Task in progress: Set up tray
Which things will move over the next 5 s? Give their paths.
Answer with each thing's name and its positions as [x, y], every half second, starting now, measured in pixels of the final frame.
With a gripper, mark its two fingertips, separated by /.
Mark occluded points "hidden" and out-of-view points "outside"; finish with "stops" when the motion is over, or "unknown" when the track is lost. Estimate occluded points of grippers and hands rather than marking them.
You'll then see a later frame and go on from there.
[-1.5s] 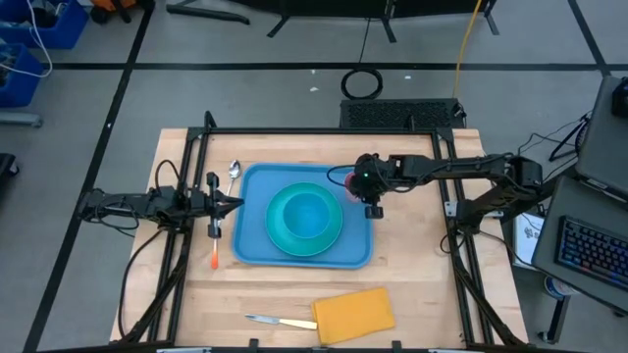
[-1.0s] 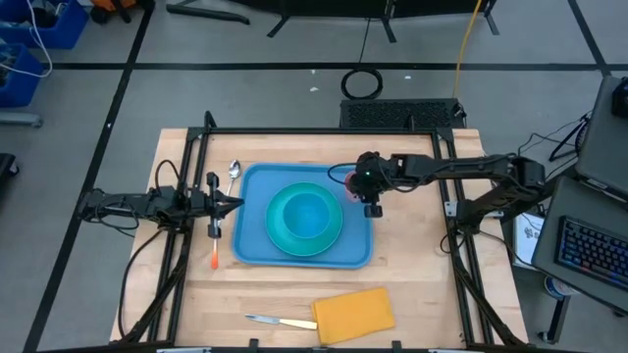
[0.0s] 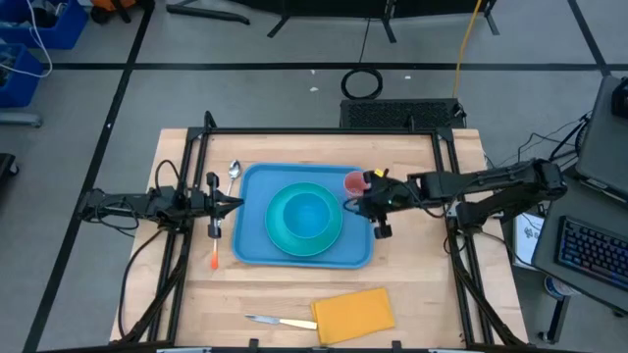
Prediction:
robot's right gripper: [355, 213]/[354, 205] [359, 247]/[357, 240] [372, 287]/[369, 280] [381, 308]/[378, 301] [371, 327]/[368, 319] [378, 337]/[375, 329] [392, 339]/[390, 331] [398, 335]/[395, 327] [395, 331]/[393, 324] [393, 329]/[390, 322] [389, 322]/[387, 316]

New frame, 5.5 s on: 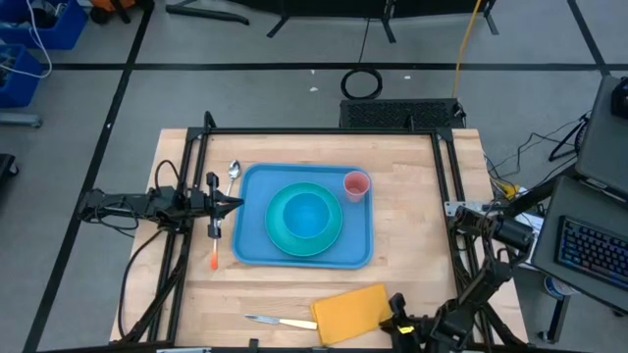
yellow napkin: [352, 314] [350, 312] [349, 307] [348, 306] [347, 305] [345, 304] [341, 302] [338, 300] stops
robot's left gripper: [244, 200]/[244, 202] [244, 200]/[244, 202] [244, 200]/[244, 202] [244, 200]/[244, 202] [236, 195]/[236, 197] [240, 199]/[240, 200] [250, 202]/[250, 204] [270, 220]/[269, 227] [309, 241]/[310, 254] [336, 270]/[338, 284] [343, 277]/[346, 291]
robot's right gripper: [385, 312]/[385, 309] [381, 311]/[381, 311] [379, 311]/[379, 311] [377, 311]/[377, 311] [374, 308]/[374, 308] [370, 303]/[370, 303] [365, 296]/[365, 296] [358, 287]/[358, 287] [355, 286]/[355, 286] stops

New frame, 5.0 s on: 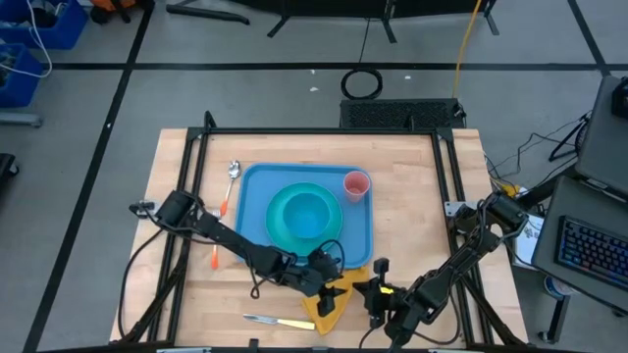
yellow napkin: [335, 299] [333, 299] [331, 298] [330, 298] [328, 297] [328, 296] [324, 300] [321, 304] stops
knife with cream handle: [279, 321] [279, 321] [278, 322] [276, 322] [274, 322] [273, 322] [266, 323] [259, 323] stops
robot's left gripper: [343, 277]/[346, 291] [344, 277]/[347, 292] [344, 278]/[348, 293] [345, 277]/[349, 293] [343, 279]/[345, 288] [344, 287]/[344, 287] [342, 292]/[342, 292] [334, 300]/[334, 300] stops
robot's right gripper: [353, 284]/[353, 284] [351, 282]/[351, 282] [347, 283]/[347, 283] [346, 284]/[346, 284] [345, 285]/[345, 285] [346, 288]/[346, 288] [351, 292]/[352, 285] [357, 302]/[359, 289] [355, 298]/[355, 283] stops

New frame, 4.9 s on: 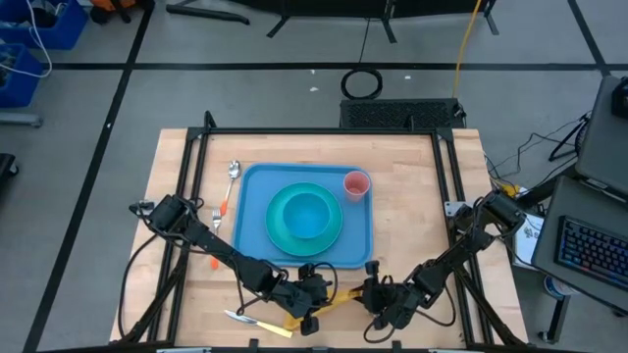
yellow napkin: [320, 305] [320, 303] [321, 290] [313, 279] [297, 270] [284, 260] [278, 255] [272, 254] [265, 252] [259, 247] [254, 239]
robot's left gripper: [332, 301]/[332, 302] [330, 300]/[330, 300] [318, 287]/[318, 288] [308, 273]/[308, 273] [295, 262]/[295, 263] [275, 252]/[275, 252] [269, 244]/[270, 244] [265, 244]/[265, 245] [254, 240]/[254, 240] [249, 236]/[249, 237] [250, 227]/[250, 227]
robot's right gripper: [352, 297]/[351, 292] [351, 298]/[351, 298] [344, 293]/[344, 293] [328, 280]/[328, 280] [312, 273]/[312, 273] [295, 255]/[295, 255] [289, 244]/[289, 244] [277, 251]/[277, 251] [275, 249]/[273, 245] [281, 266]/[274, 249] [300, 278]/[293, 263]

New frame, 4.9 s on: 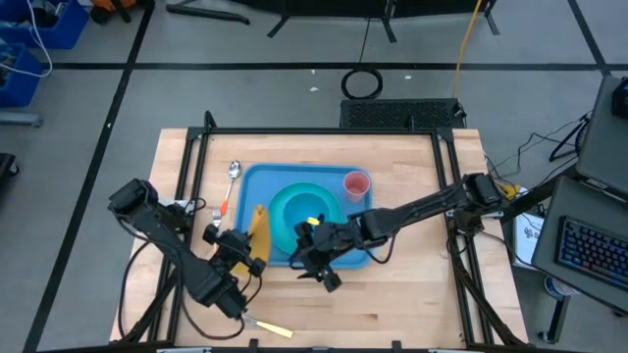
yellow napkin: [255, 240] [251, 235] [250, 228] [251, 221] [253, 218] [257, 217] stops
robot's left gripper: [250, 229]/[251, 230] [241, 217]/[242, 218] [241, 213]/[241, 213] [245, 204]/[246, 204] [243, 204]/[244, 204] [247, 200]/[248, 200] [248, 197]/[250, 197] [245, 194]/[252, 197] [240, 189]/[256, 197] [247, 213]/[255, 219] [254, 226]/[254, 226]
robot's right gripper: [297, 277]/[289, 261] [313, 282]/[306, 267] [323, 270]/[317, 255] [333, 262]/[328, 246] stops

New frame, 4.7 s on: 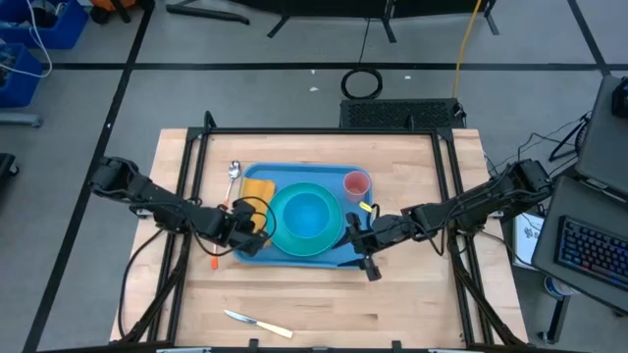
robot's left gripper: [251, 221]/[252, 222] [255, 226]/[255, 226] [261, 229]/[261, 229] [262, 232]/[262, 232] [260, 222]/[260, 222] [257, 203]/[257, 203] [264, 202]/[264, 202] [268, 199]/[268, 199] [266, 204]/[266, 204] [261, 222]/[261, 222] [261, 229]/[261, 229]

